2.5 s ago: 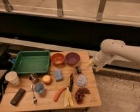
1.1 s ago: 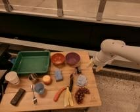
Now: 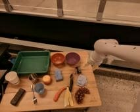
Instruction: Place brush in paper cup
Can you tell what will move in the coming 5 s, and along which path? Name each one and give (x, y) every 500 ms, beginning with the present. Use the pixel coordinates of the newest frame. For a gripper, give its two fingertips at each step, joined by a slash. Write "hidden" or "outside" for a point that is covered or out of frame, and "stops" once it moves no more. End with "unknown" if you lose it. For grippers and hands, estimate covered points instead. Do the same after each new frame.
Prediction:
black-handled brush: (73, 78) (73, 78) (73, 78) (73, 78) (73, 78) (73, 78) (73, 78) (73, 78) (73, 78) (74, 78) (76, 74)
robot's right gripper: (84, 66)/(95, 69) (78, 68)/(88, 69) (78, 68)/(88, 69) (75, 68)/(85, 70) (73, 70)/(82, 71) (69, 72)/(78, 73) (67, 74)/(76, 75) (69, 75)/(78, 76) (71, 75)/(77, 76) (73, 76)/(74, 76) (75, 72)/(76, 72)

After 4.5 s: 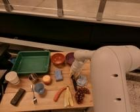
black-handled brush: (74, 78) (76, 74) (78, 69) (72, 65) (61, 64) (60, 64) (51, 63) (35, 65) (27, 68) (25, 68) (19, 69)
robot's right gripper: (73, 76)/(74, 76) (75, 72)/(76, 72) (79, 66)/(80, 66) (71, 62)/(72, 62) (60, 63)/(61, 63) (60, 63)/(61, 63) (50, 62)/(51, 62) (34, 67)/(34, 66) (26, 68)/(27, 68) (26, 68)/(27, 68) (17, 70)/(18, 69)

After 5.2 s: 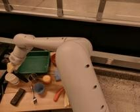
black-handled brush: (14, 70) (10, 73) (11, 75) (11, 77) (12, 79) (13, 81) (14, 83) (14, 83) (15, 83) (17, 83) (17, 84)
robot's right gripper: (13, 70)/(14, 70) (9, 74)/(10, 73) (9, 74)/(10, 73) (10, 77)/(11, 77) (11, 79)/(12, 78) (12, 82)/(12, 81) (12, 83)/(13, 83) (12, 84)/(15, 83) (9, 84)/(19, 80) (10, 82)/(21, 77) (12, 76)/(24, 71)

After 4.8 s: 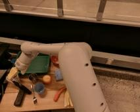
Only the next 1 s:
robot's right gripper: (11, 79)/(23, 73) (12, 76)/(24, 71) (12, 76)/(24, 71)

